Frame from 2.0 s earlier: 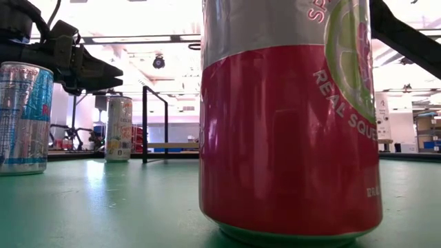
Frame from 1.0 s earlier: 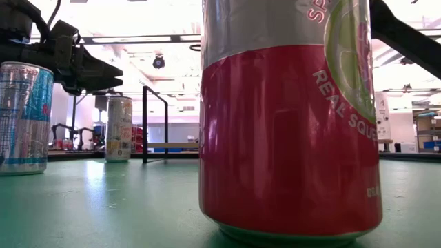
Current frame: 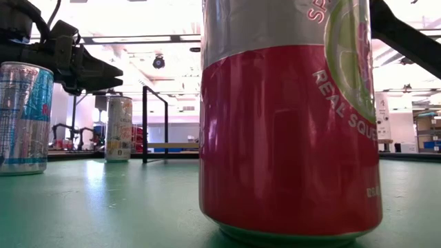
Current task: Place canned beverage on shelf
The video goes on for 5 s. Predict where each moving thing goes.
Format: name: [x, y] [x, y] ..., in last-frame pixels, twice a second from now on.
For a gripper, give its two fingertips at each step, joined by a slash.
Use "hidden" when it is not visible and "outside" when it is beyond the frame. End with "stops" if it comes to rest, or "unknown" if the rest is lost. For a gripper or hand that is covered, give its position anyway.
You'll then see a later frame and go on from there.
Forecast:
robot's right gripper: [234, 112]/[258, 113] [239, 106]/[267, 107] [228, 77]/[265, 82] [235, 26]/[293, 40] outside/[340, 15] outside/[319, 40] outside outside outside outside outside/[255, 26]

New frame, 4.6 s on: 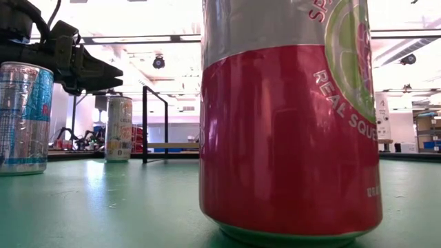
pink and white Spindrift can: [290, 116] [290, 116] [290, 116] [291, 94] [292, 51] [286, 43] [273, 63] [255, 84] hidden hidden hidden
robot's right gripper: outside outside/[257, 42] outside/[264, 63] outside/[267, 63] [271, 19]/[295, 41] [282, 28]/[303, 41] [259, 59]/[282, 68] [240, 90]/[261, 95] [236, 99]/[256, 104] [235, 102]/[257, 107] [235, 108]/[258, 111]

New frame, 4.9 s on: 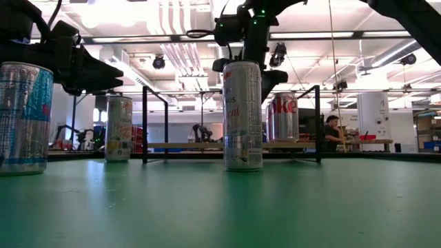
robot's right gripper: [235, 107]/[258, 111] [235, 112]/[258, 115] [236, 112]/[259, 115] [239, 113]/[262, 115] [235, 112]/[262, 115] [234, 112]/[261, 115] [234, 108]/[261, 112] [234, 94]/[261, 99] [239, 63]/[266, 71] [232, 26]/[272, 40] [225, 16]/[279, 36]

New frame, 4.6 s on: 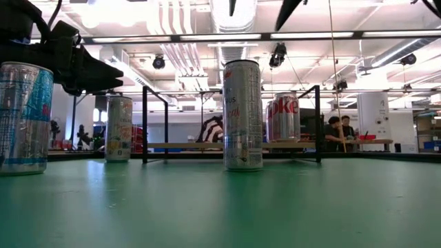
slim white Celsius can: [243, 116] [243, 116] [243, 116] [243, 116] [243, 116] [243, 116] [245, 115] [237, 111] [232, 101] [228, 90] [216, 90]
robot's right gripper: [234, 21]/[278, 36] [220, 17]/[275, 38] [217, 31]/[273, 47] [223, 55]/[265, 59] [234, 78]/[262, 74] [232, 95]/[256, 89] [238, 101]/[255, 98] [224, 95]/[250, 96] [220, 83]/[247, 89] [219, 74]/[241, 80] [211, 72]/[228, 80]

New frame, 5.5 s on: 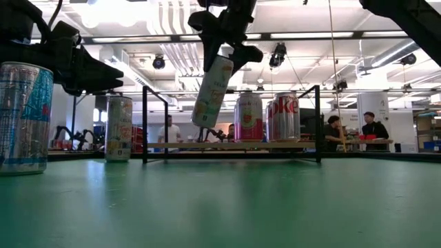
slim white Celsius can: [212, 92] [211, 102] [209, 112] [208, 123] [205, 124] stops
robot's right gripper: [207, 75]/[225, 84] [200, 99]/[219, 108] [201, 99]/[219, 108] [199, 106]/[218, 114] [191, 107]/[217, 115] [187, 99]/[217, 106] [187, 91]/[221, 96] [186, 74]/[225, 79] [191, 74]/[233, 79] [207, 85]/[248, 92] [221, 90]/[260, 100]

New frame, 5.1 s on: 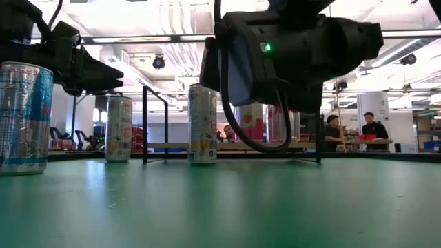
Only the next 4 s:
robot's right gripper: [222, 91]/[260, 102] [207, 84]/[247, 97] [174, 100]/[217, 118] [155, 116]/[203, 130] [94, 87]/[144, 108] [145, 78]/[191, 96] [171, 96]/[212, 108] [176, 111]/[213, 119] [187, 113]/[224, 117]

